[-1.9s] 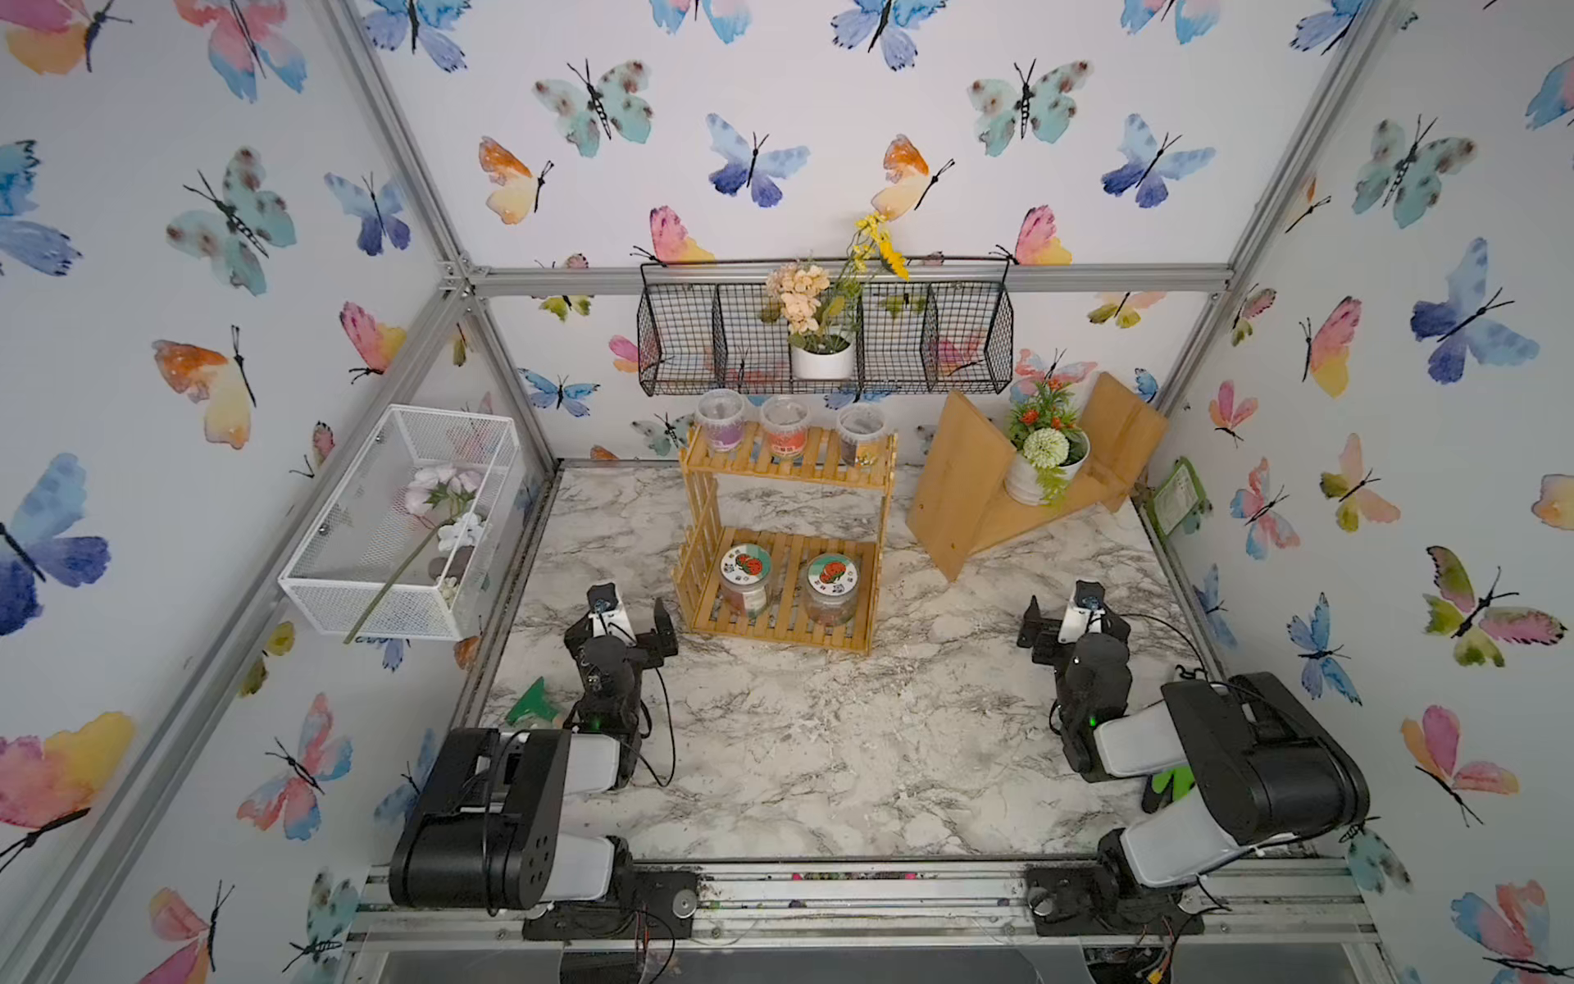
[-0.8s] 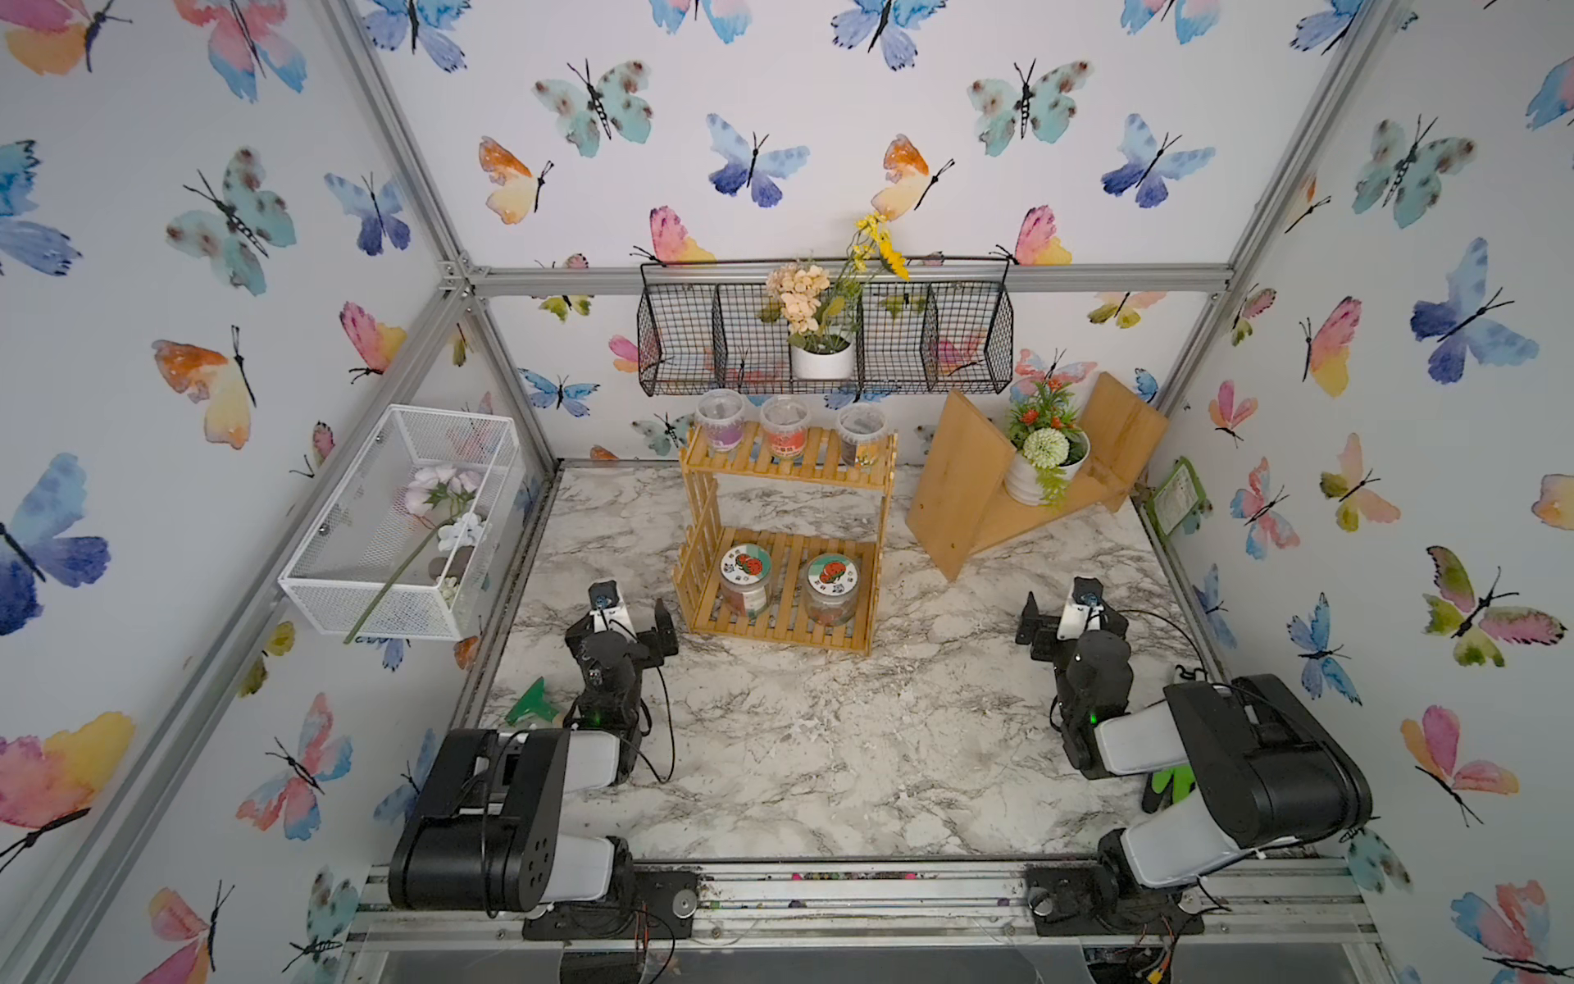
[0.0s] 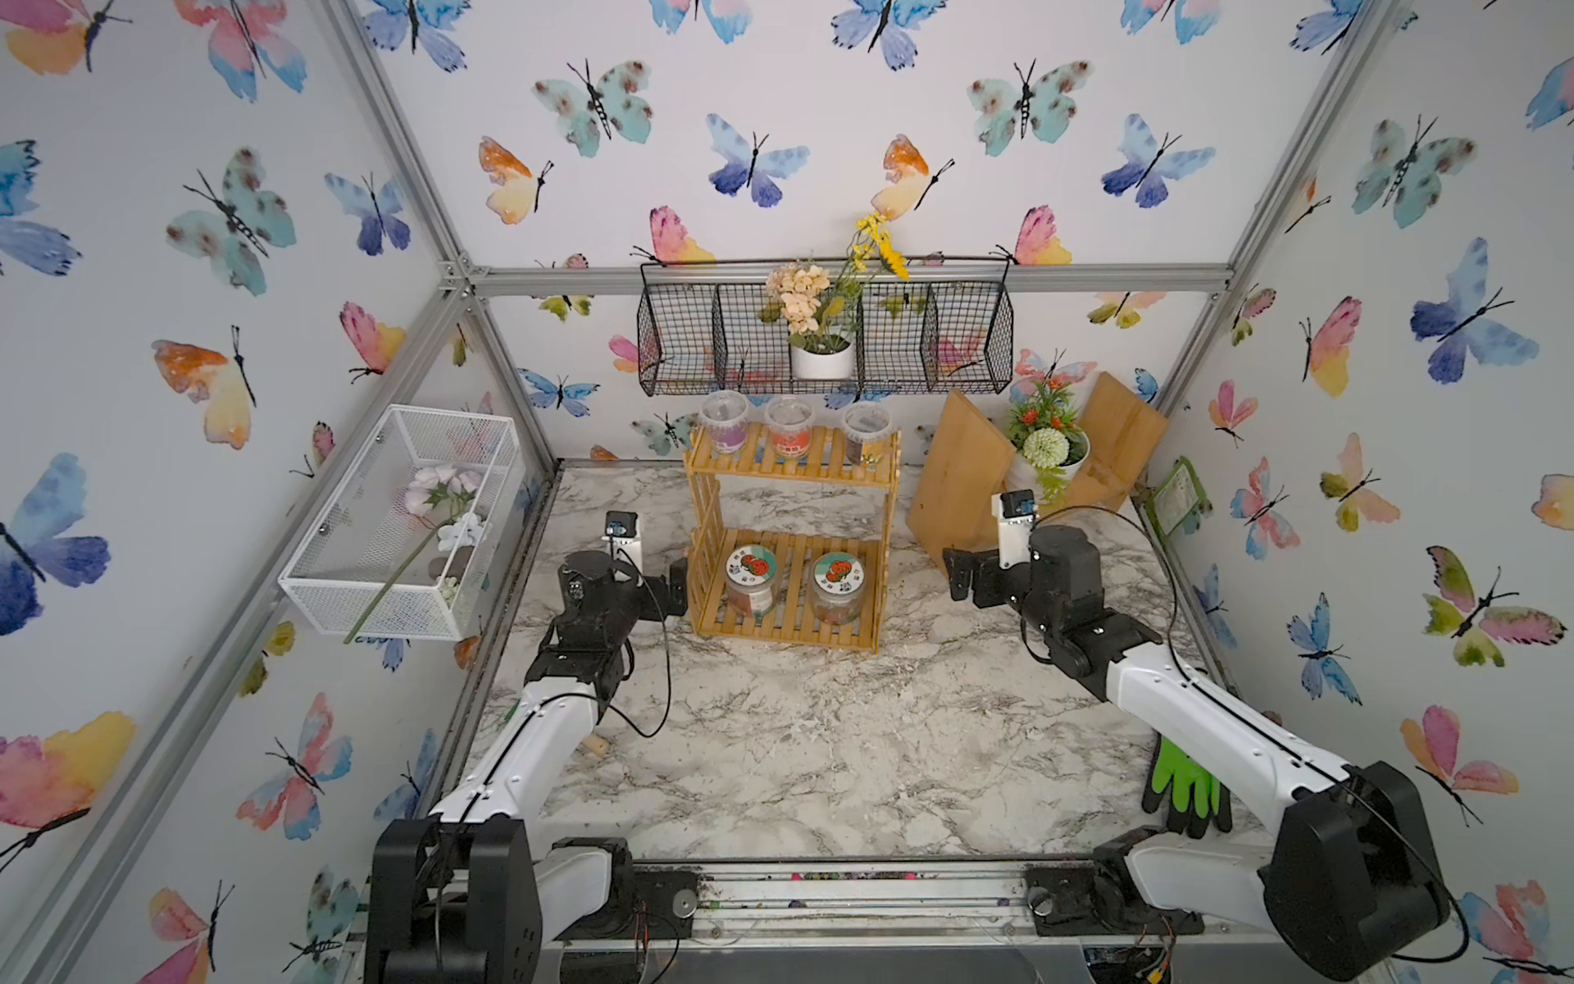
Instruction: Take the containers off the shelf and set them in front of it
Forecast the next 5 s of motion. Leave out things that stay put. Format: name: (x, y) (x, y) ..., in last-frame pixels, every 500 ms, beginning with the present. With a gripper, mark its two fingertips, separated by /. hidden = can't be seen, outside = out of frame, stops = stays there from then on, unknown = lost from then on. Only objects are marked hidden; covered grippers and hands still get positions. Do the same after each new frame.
two-tier bamboo shelf: (792, 534) (792, 534) (792, 534) (792, 534) (795, 534) (813, 539) (830, 541) stops
clear cup with dark contents: (866, 433) (866, 433) (866, 433) (868, 433) (872, 435) (889, 439) (908, 440) stops
clear cup with red contents: (790, 426) (790, 426) (790, 426) (791, 426) (795, 427) (811, 433) (829, 437) stops
clear cup with purple contents: (725, 421) (725, 421) (725, 421) (727, 421) (730, 424) (745, 431) (761, 436) stops
jar with tomato-print lid: (753, 576) (753, 576) (753, 576) (753, 576) (756, 577) (772, 584) (788, 589) stops
jar with tomato-print lid: (836, 583) (836, 583) (836, 583) (836, 583) (842, 583) (858, 588) (874, 592) stops
robot's left gripper: (622, 556)/(686, 562) (654, 546)/(707, 556) (678, 551)/(720, 560) (688, 562)/(712, 566) (694, 571)/(708, 573) (710, 580)/(721, 581) (733, 586)/(743, 587) (735, 593)/(755, 596) (717, 587)/(772, 599) (707, 552)/(769, 565) (696, 552)/(760, 565)
robot's right gripper: (947, 551)/(1006, 542) (873, 554)/(928, 546) (848, 566)/(902, 563) (868, 570)/(898, 569) (876, 572)/(893, 571) (897, 579)/(911, 578) (924, 579)/(940, 578) (927, 578)/(960, 573) (927, 571)/(975, 563) (916, 514)/(973, 497) (902, 480)/(964, 457)

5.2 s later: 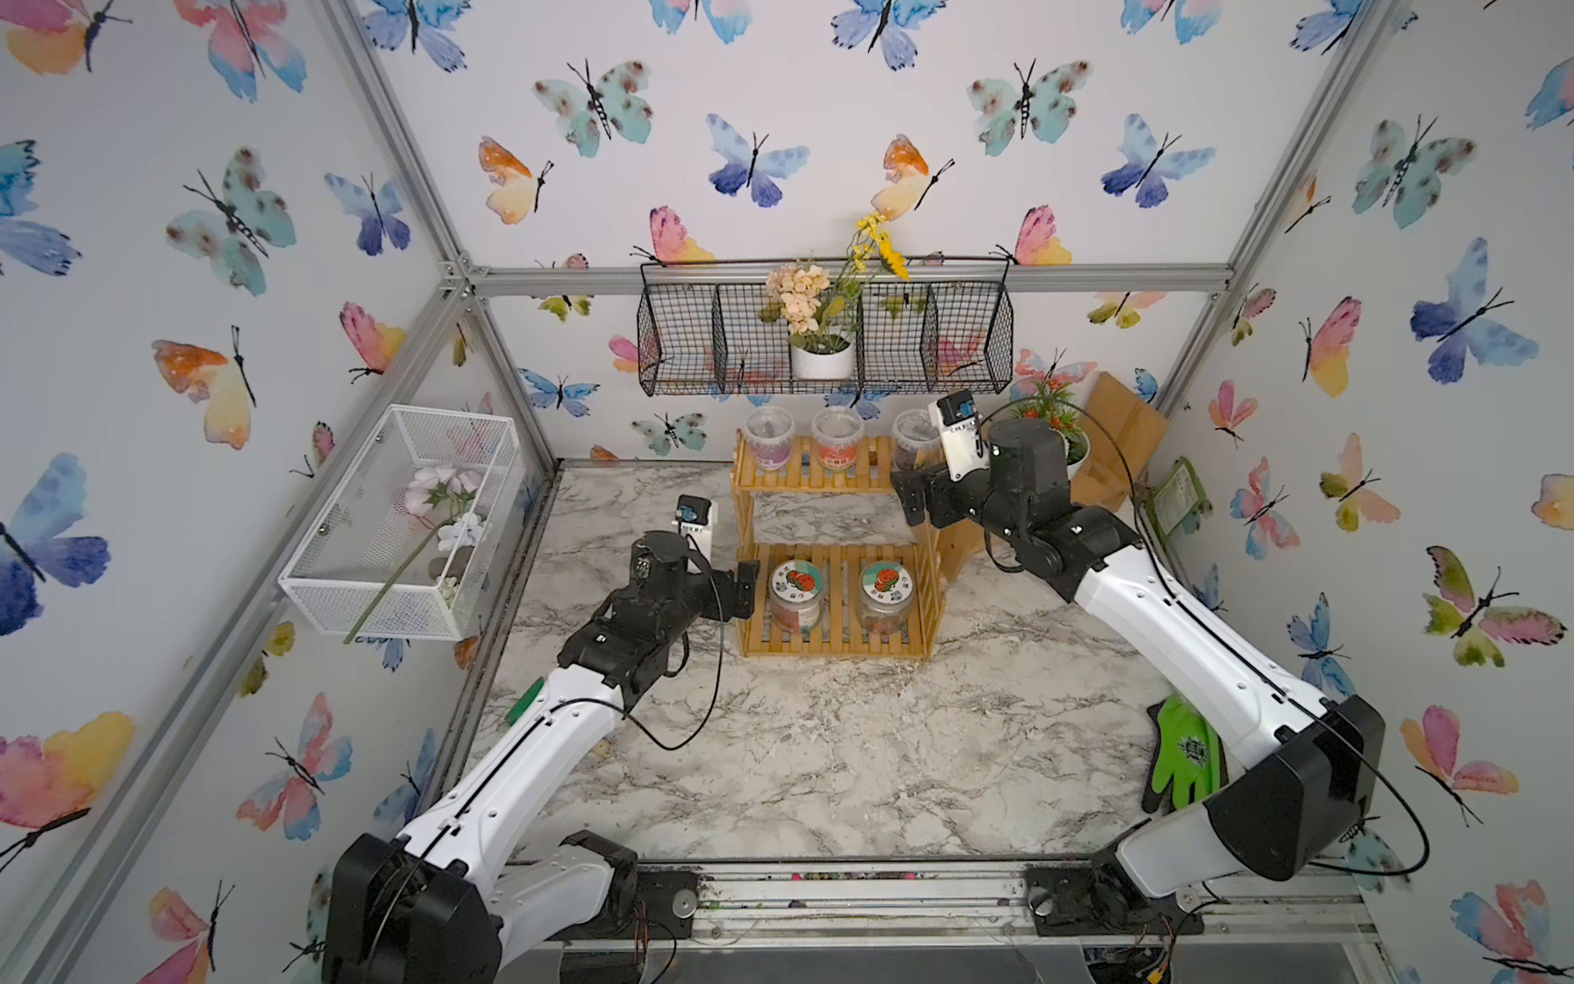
clear cup with dark contents: (917, 440) (917, 440) (916, 440) (917, 439) (922, 438) (940, 504) (944, 573) (928, 621) (909, 665) (898, 684) (897, 684)
robot's right gripper: (893, 475)/(954, 451) (883, 451)/(945, 427) (888, 444)/(934, 426) (890, 444)/(933, 427) (899, 444)/(941, 426) (916, 516)/(950, 494) (926, 586)/(951, 562) (918, 640)/(937, 617) (893, 687)/(910, 661) (883, 701)/(903, 677) (882, 701)/(904, 679)

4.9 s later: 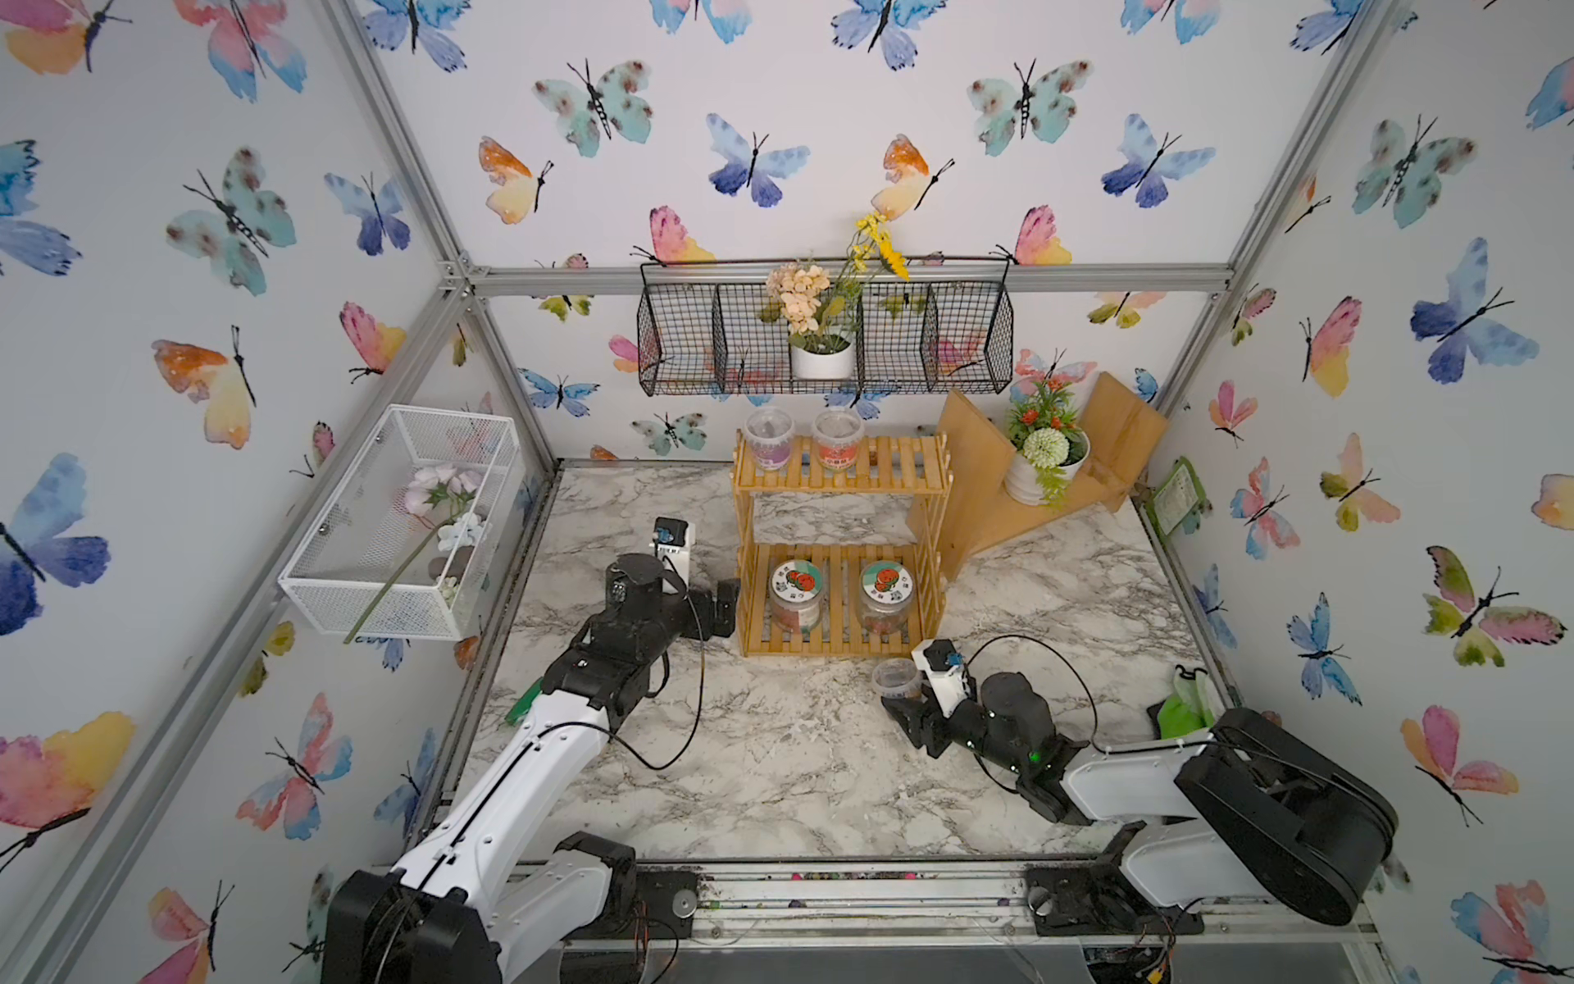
robot's left gripper: (673, 573)/(738, 583) (671, 570)/(736, 580) (667, 568)/(732, 578) (663, 576)/(729, 585) (662, 576)/(728, 585) (663, 573)/(728, 582) (679, 522)/(744, 536) (683, 509)/(747, 528) (675, 499)/(738, 519) stops
robot's right gripper: (883, 701)/(905, 679) (880, 702)/(903, 681) (883, 704)/(908, 682) (885, 723)/(918, 697) (888, 714)/(928, 688) (893, 702)/(942, 669) (869, 614)/(925, 579) (868, 522)/(922, 488) (840, 490)/(886, 454) (823, 456)/(869, 421) (811, 448)/(856, 413)

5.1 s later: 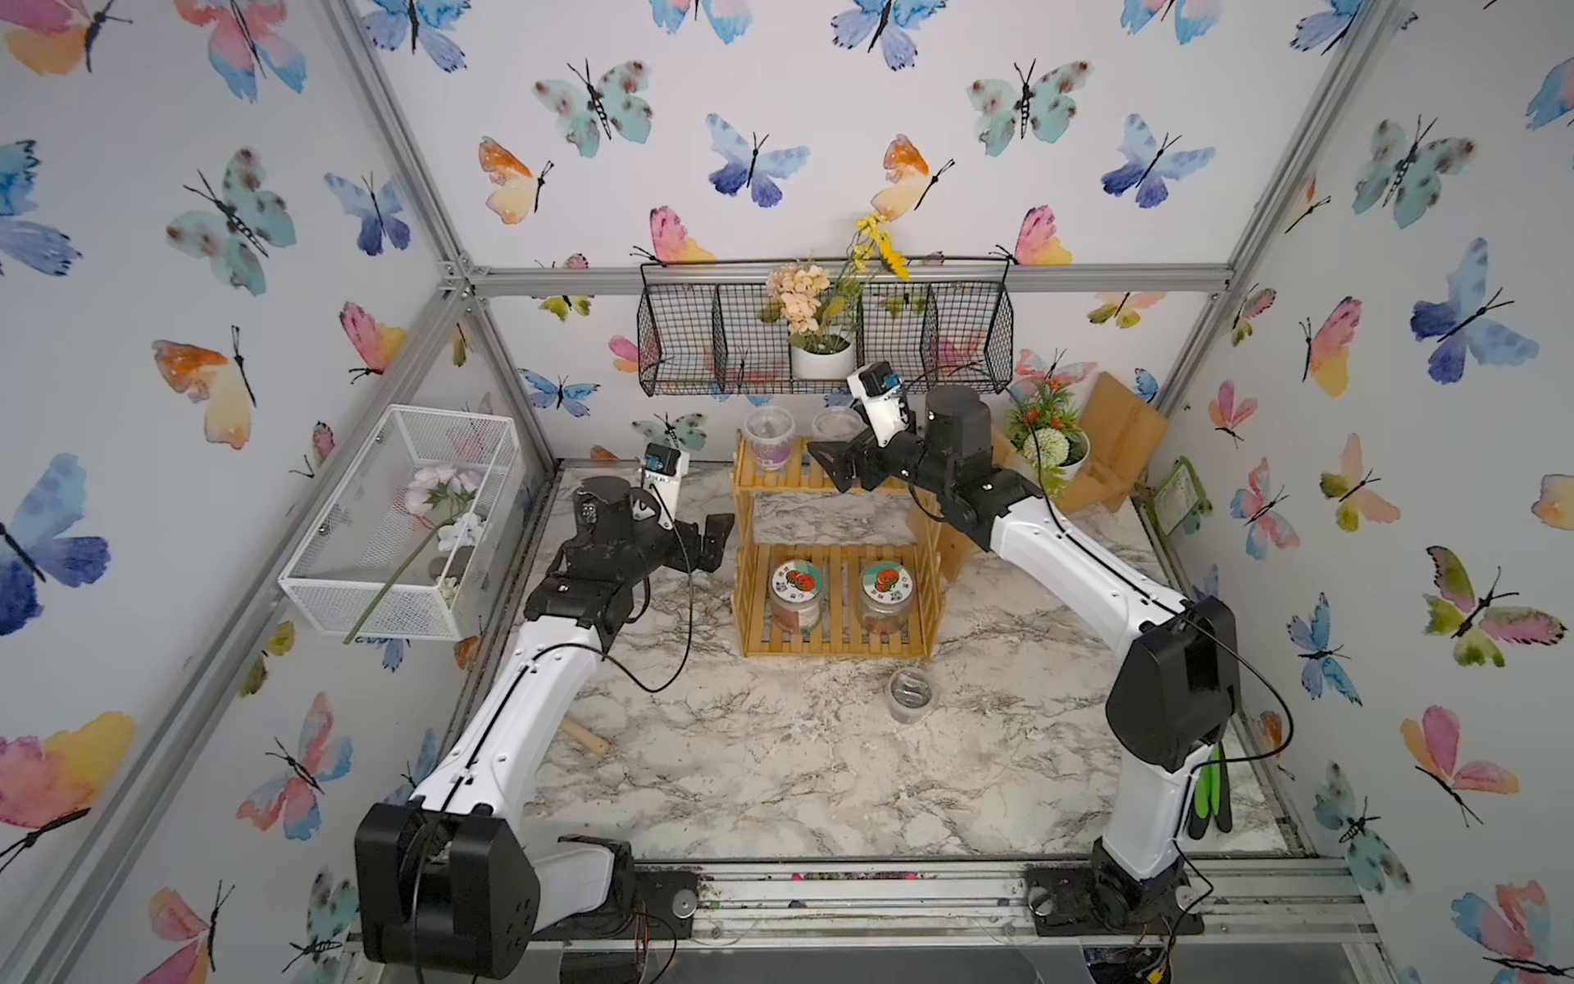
clear cup with red contents: (839, 438) (839, 435) (839, 435) (855, 445) (871, 502) (860, 599) (844, 650) (829, 676) stops
robot's left gripper: (669, 499)/(731, 518) (668, 501)/(729, 519) (667, 502)/(728, 520) (666, 503)/(728, 521) (666, 508)/(727, 525) (664, 519)/(726, 535) (661, 532)/(724, 548) (660, 539)/(722, 555) stops
robot's right gripper: (808, 446)/(853, 411) (810, 439)/(842, 413) (810, 440)/(840, 414) (826, 442)/(857, 412) (841, 512)/(868, 479) (835, 615)/(856, 576) (821, 694)/(840, 651) (802, 698)/(824, 659) stops

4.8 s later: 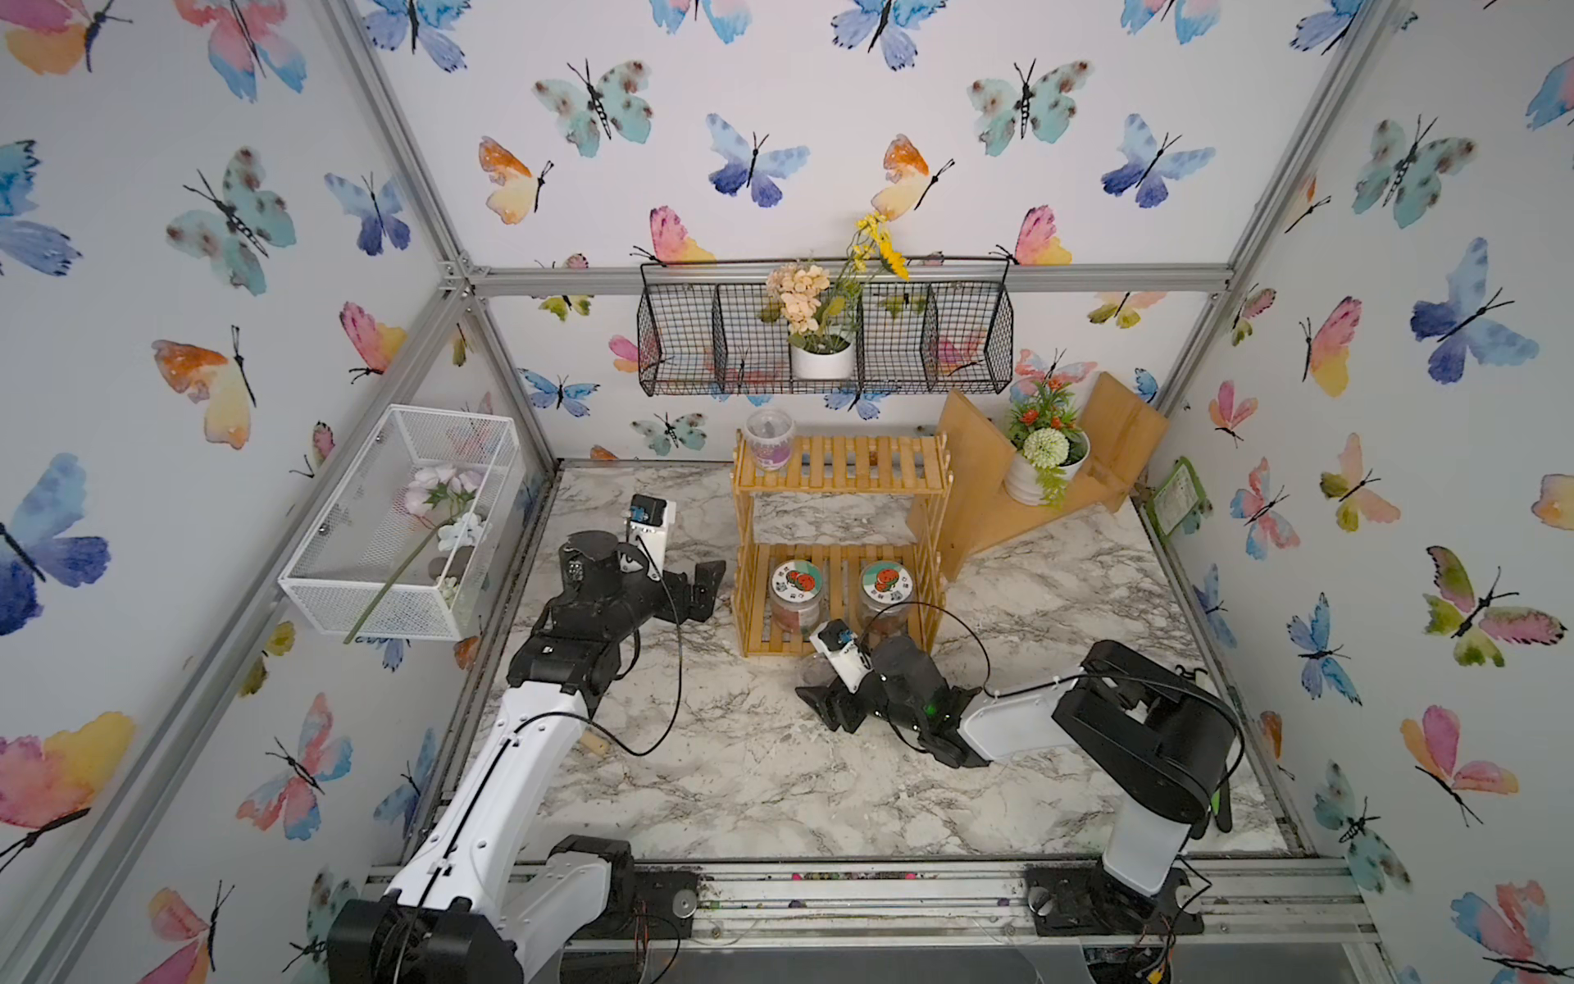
clear cup with purple contents: (770, 438) (770, 438) (770, 438) (770, 438) (770, 438) (770, 438) (770, 438) (770, 438) (768, 434) (767, 433) (767, 476)
robot's left gripper: (661, 548)/(723, 565) (661, 548)/(723, 565) (661, 547)/(723, 564) (670, 491)/(732, 515) (706, 447)/(761, 478) (730, 427)/(783, 460) (747, 412)/(798, 444) (752, 404)/(802, 433) (757, 405)/(795, 427) (757, 405)/(796, 428) (759, 442)/(800, 470)
robot's right gripper: (797, 692)/(823, 660) (796, 694)/(830, 655) (787, 665)/(829, 620) (795, 633)/(840, 589) (845, 567)/(887, 536) (873, 538)/(907, 511) (893, 528)/(926, 505) (904, 515)/(936, 493) stops

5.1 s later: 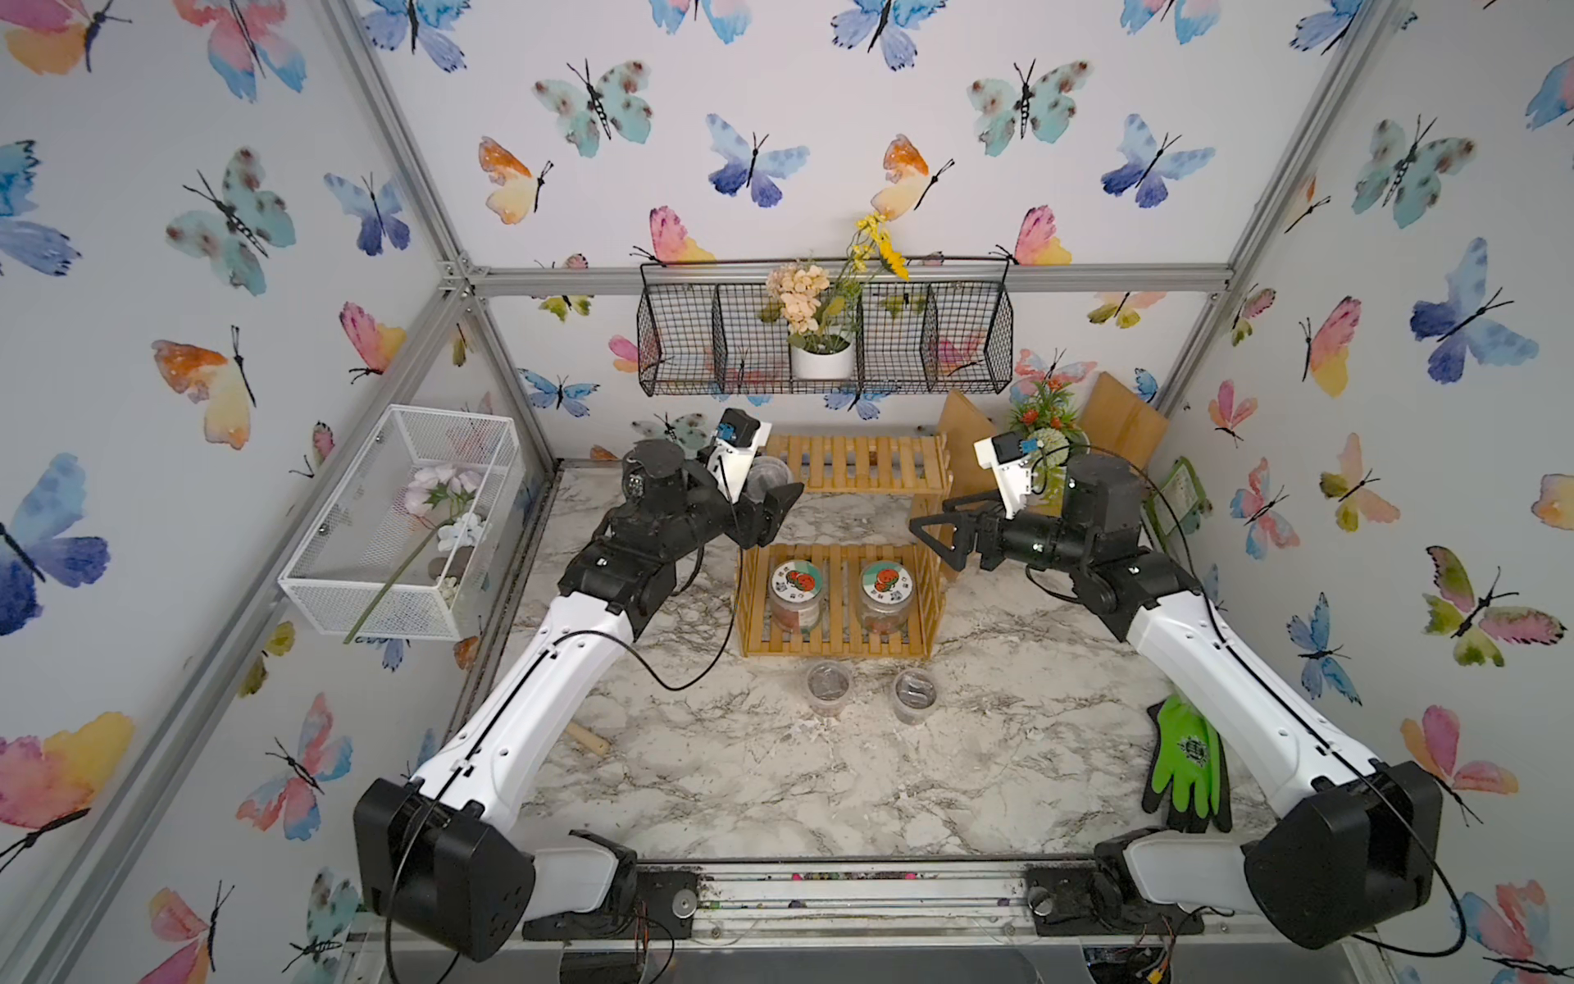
clear cup with purple contents: (767, 487) (764, 570) (753, 631) (748, 663) (747, 668) (742, 672) stops
robot's left gripper: (758, 457)/(800, 487) (750, 540)/(793, 569) (745, 604)/(786, 630) (739, 637)/(780, 658) (733, 649)/(775, 664) (728, 654)/(771, 666) (722, 653)/(768, 664) (719, 648)/(771, 658) (711, 643)/(773, 654) (709, 617)/(773, 630) (714, 586)/(777, 605)
robot's right gripper: (912, 524)/(944, 506) (923, 538)/(958, 520) (925, 541)/(962, 524) (928, 545)/(966, 527) (931, 548)/(968, 530) (934, 552)/(972, 533) (935, 552)/(974, 533) (935, 551)/(974, 532) (934, 557)/(972, 538) (931, 563)/(970, 545) (871, 598)/(918, 577)

